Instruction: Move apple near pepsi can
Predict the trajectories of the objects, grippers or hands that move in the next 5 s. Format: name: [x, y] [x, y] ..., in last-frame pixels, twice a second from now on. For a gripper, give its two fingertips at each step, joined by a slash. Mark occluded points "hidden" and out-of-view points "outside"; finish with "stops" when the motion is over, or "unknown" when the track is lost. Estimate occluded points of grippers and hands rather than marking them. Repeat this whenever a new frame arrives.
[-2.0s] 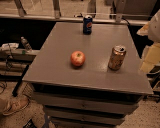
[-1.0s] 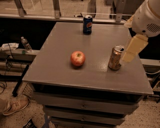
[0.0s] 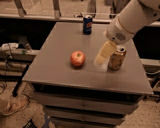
red apple: [78, 58] [78, 58] [78, 58] [78, 58] [78, 58] [78, 58] [78, 58] [77, 59] [81, 54] [92, 45] [98, 39]
robot gripper with yellow fingers: [96, 64]/[104, 34] [87, 67]/[97, 38] [77, 69]/[89, 41] [71, 71]/[84, 44] [71, 72]/[84, 47] [70, 72]/[83, 48] [70, 70]/[80, 51] [72, 65]/[79, 53] [77, 61]/[83, 48] [88, 50]/[94, 39] [93, 45]/[100, 33]

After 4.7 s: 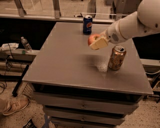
red apple: [96, 41] [99, 38] [101, 36] [102, 35] [101, 33] [99, 32] [97, 31] [95, 31] [95, 33] stops
robot gripper with yellow fingers: [91, 47]/[98, 35] [95, 44]/[101, 32] [96, 42]/[103, 30] [97, 40]/[104, 29] [97, 37]/[103, 27] [95, 36]/[101, 27] [93, 34]/[98, 26] [91, 34]/[97, 26] [90, 35]/[96, 27] stops

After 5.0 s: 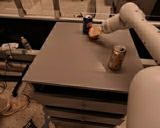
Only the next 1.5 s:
robot gripper with yellow fingers: [90, 35]/[96, 27] [87, 37]/[95, 26] [89, 37]/[99, 26] [95, 37]/[105, 26]

